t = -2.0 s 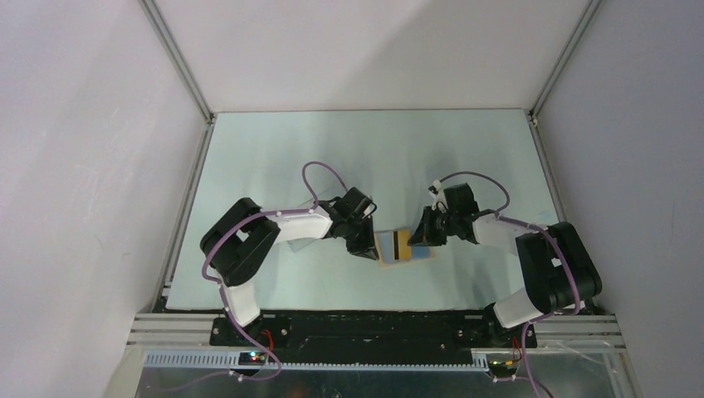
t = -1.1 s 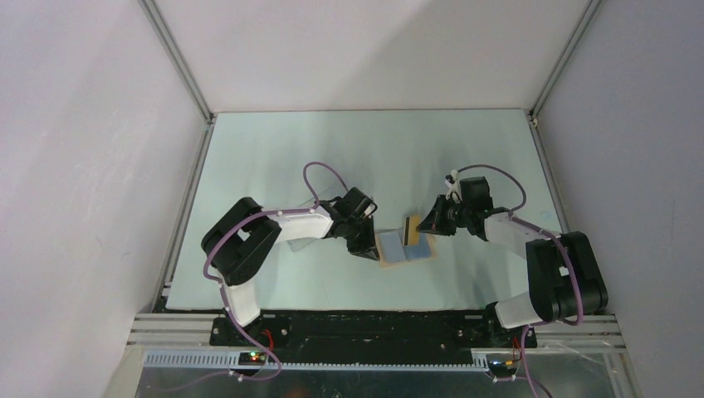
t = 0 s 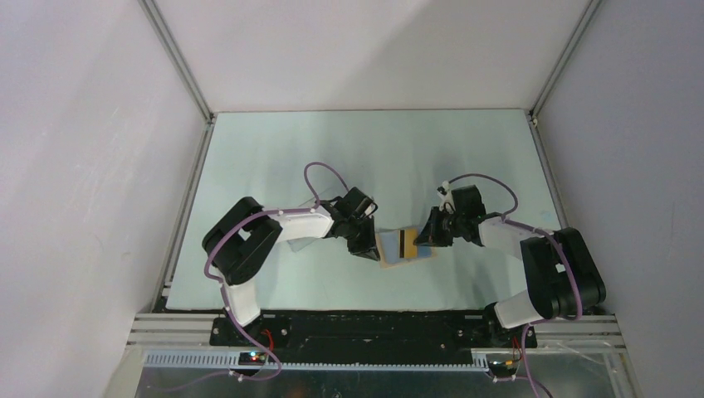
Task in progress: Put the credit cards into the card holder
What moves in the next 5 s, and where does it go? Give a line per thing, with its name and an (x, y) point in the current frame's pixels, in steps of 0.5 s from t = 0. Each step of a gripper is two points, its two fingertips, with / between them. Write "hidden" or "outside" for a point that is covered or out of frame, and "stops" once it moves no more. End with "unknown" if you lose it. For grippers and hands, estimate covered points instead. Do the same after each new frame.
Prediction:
gold credit card with black stripe: (408, 244) (404, 247) (400, 248) (398, 250) (397, 251) (396, 252) (396, 252) (399, 256) (403, 264) stops
robot's left gripper: (378, 258)/(379, 258) (379, 259)/(379, 259) (379, 259)/(379, 259) (380, 260)/(380, 260) (375, 258)/(377, 257) (383, 227)/(388, 227) (384, 227)/(384, 227) (379, 250)/(379, 250) (384, 267)/(384, 267) (398, 258)/(401, 258) (368, 217)/(376, 216)
robot's right gripper: (415, 242)/(415, 242) (415, 248)/(415, 248) (410, 249)/(410, 249) (402, 252)/(402, 252) (397, 245)/(410, 247) (406, 246)/(426, 251) (411, 264)/(433, 274) (402, 239)/(422, 251) (385, 219)/(404, 230) (383, 216)/(404, 225) (413, 231)/(435, 242)

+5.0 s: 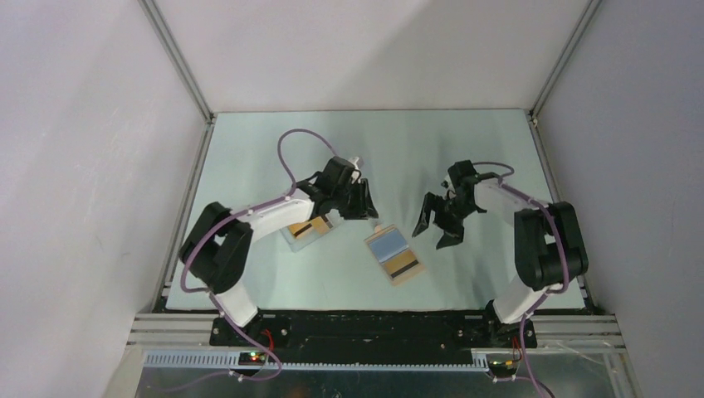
gold credit card with black stripe: (401, 265) (401, 265) (401, 265) (406, 266) (414, 267) (428, 269) stops
tan card holder with blue pockets: (395, 254) (395, 254) (395, 254) (398, 257) (403, 262) (415, 266) stops
robot's left gripper: (369, 217)/(377, 216) (379, 217)/(391, 220) (371, 228)/(374, 229) (374, 235)/(374, 235) (372, 251)/(372, 251) (379, 272)/(386, 270) (335, 217)/(346, 210) (297, 218)/(300, 216) (302, 226)/(305, 224) (306, 222)/(307, 221) (310, 222)/(315, 219)
robot's right gripper: (414, 235)/(436, 246) (416, 245)/(437, 257) (416, 244)/(437, 255) (415, 243)/(436, 255) (415, 240)/(435, 252) (413, 232)/(434, 242) (385, 204)/(407, 210) (321, 179)/(338, 181) (323, 212)/(337, 211) (320, 221)/(337, 218) (322, 223)/(338, 220)

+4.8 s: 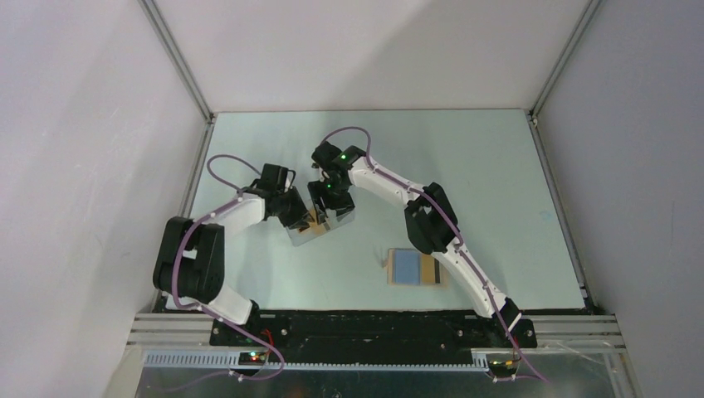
gold credit card with black stripe: (318, 220) (317, 220) (320, 217) (319, 215) (321, 213) (322, 216) (350, 192) (410, 224) (427, 254) (427, 254) (415, 253)
robot's left gripper: (309, 223)/(313, 220) (309, 232)/(313, 229) (315, 230)/(318, 228) (317, 228)/(320, 226) (322, 226)/(324, 225) (320, 229)/(323, 226) (318, 208)/(323, 206) (386, 236)/(390, 235) (406, 261)/(406, 261) (397, 265)/(397, 265) (390, 265)/(390, 265)
robot's right gripper: (321, 223)/(339, 219) (323, 223)/(335, 221) (322, 220)/(332, 221) (324, 217)/(330, 219) (324, 216)/(328, 218) (330, 224)/(330, 224) (355, 199)/(355, 199) (415, 232)/(415, 232) (429, 267)/(429, 267) (429, 263)/(429, 263) (418, 261)/(418, 261)

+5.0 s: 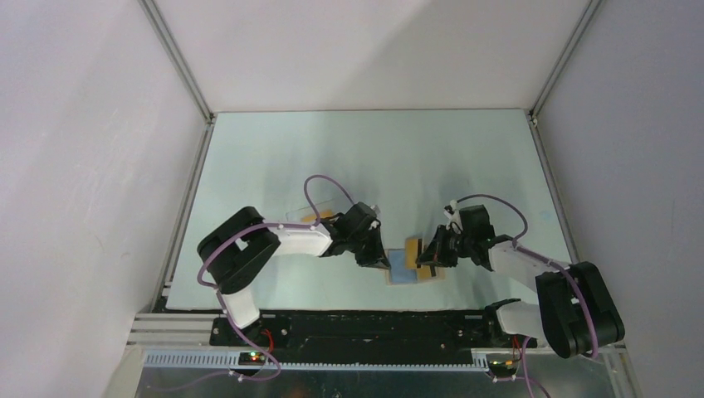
gold credit card with black stripe: (427, 264) (426, 264) (425, 266) (425, 266) (423, 273) (419, 272) (413, 264) (409, 259) (408, 259) (407, 259) (402, 259)
gold credit card with black stripe: (414, 253) (412, 260) (414, 267) (406, 266) (402, 270) (396, 269) (390, 264) (385, 261) stops
tan card holder with blue pockets: (414, 265) (412, 265) (411, 266) (411, 266) (410, 271) (406, 270) (401, 264) (397, 261) (396, 261) stops
robot's left gripper: (389, 265)/(389, 265) (386, 265)/(386, 265) (385, 265)/(385, 265) (384, 265)/(384, 265) (383, 265)/(383, 265) (382, 265)/(382, 265) (375, 256)/(375, 256) (361, 246)/(363, 245) (355, 253)/(358, 252) (360, 252)/(369, 250) (351, 257)/(359, 257)
robot's right gripper: (417, 261)/(417, 261) (416, 268)/(416, 268) (417, 277)/(417, 277) (411, 275)/(411, 275) (399, 276)/(407, 280) (401, 273)/(411, 277) (389, 258)/(398, 260) (408, 246)/(430, 252) (412, 252)/(429, 259) (407, 249)/(423, 257) (405, 247)/(419, 254)

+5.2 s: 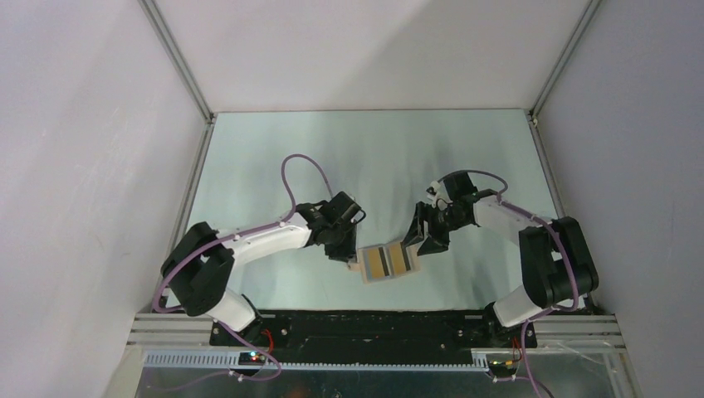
gold credit card with black stripe: (399, 258) (387, 262) (373, 263) (361, 263) (355, 265) (363, 263) (383, 263) (405, 266) (404, 266) (408, 262) (403, 265)
gold credit card with black stripe: (378, 263) (364, 264) (350, 265) (338, 266) (332, 268) (341, 268) (361, 268) (384, 271) (384, 271) (391, 263) (388, 266)
tan card holder with blue pockets: (388, 261) (371, 263) (355, 265) (343, 266) (337, 268) (348, 266) (369, 266) (391, 269) (390, 269) (395, 263) (389, 266)
robot's left gripper: (349, 260)/(355, 260) (348, 261)/(355, 261) (343, 258)/(351, 258) (341, 258)/(347, 258) (342, 262)/(346, 262) (342, 265)/(347, 265) (344, 258)/(353, 257) (355, 262)/(363, 262) (357, 266)/(364, 266) (359, 265)/(366, 264) (365, 265)/(371, 264)
robot's right gripper: (402, 245)/(416, 253) (384, 254)/(398, 259) (367, 246)/(379, 252) (355, 252)/(365, 258) (351, 251)/(357, 254) (357, 259)/(357, 259) (394, 250)/(394, 250) (411, 261)/(411, 261) (413, 257)/(413, 257) (411, 255)/(411, 255) (402, 257)/(403, 257)

